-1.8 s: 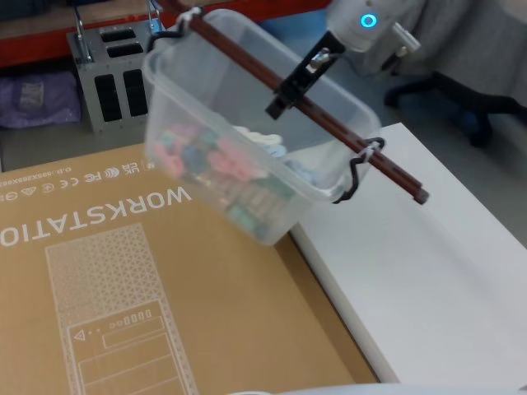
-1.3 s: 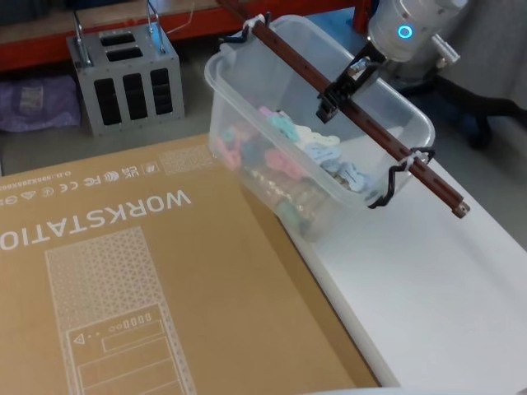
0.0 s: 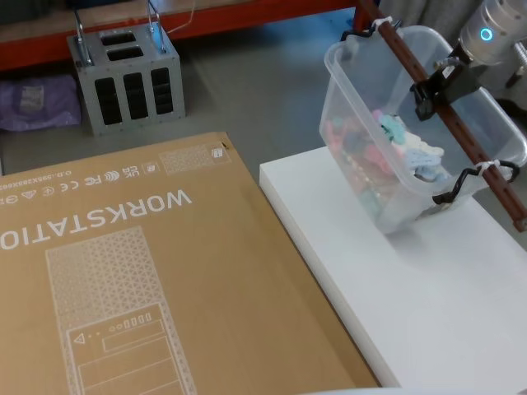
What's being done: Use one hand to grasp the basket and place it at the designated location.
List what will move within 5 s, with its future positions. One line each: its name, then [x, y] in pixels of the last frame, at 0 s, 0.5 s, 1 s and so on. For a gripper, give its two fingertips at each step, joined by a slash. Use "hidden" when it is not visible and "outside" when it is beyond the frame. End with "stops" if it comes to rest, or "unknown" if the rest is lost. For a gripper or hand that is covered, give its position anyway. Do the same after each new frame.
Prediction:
clear plastic basket with brown rod handle: [415, 131] [435, 143] [436, 166] [431, 182] [426, 185] [421, 186] [423, 184] stops
black robot gripper: [422, 117]/[431, 113] [440, 128]/[449, 124] [440, 150]/[449, 146] [435, 167]/[443, 162] [429, 172]/[437, 167] [425, 173]/[433, 169] [428, 170]/[436, 165] [430, 170]/[440, 165] [423, 173]/[447, 164] [411, 175]/[453, 158] [402, 170]/[447, 153]

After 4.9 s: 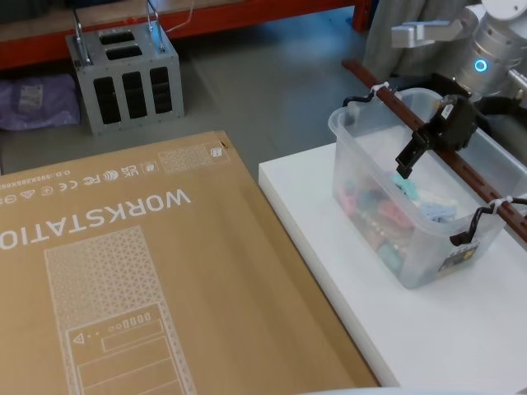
black robot gripper: [403, 174]/[448, 157] [400, 151]/[445, 136] [409, 129]/[456, 113] [418, 114]/[466, 97] [422, 108]/[471, 91] stops

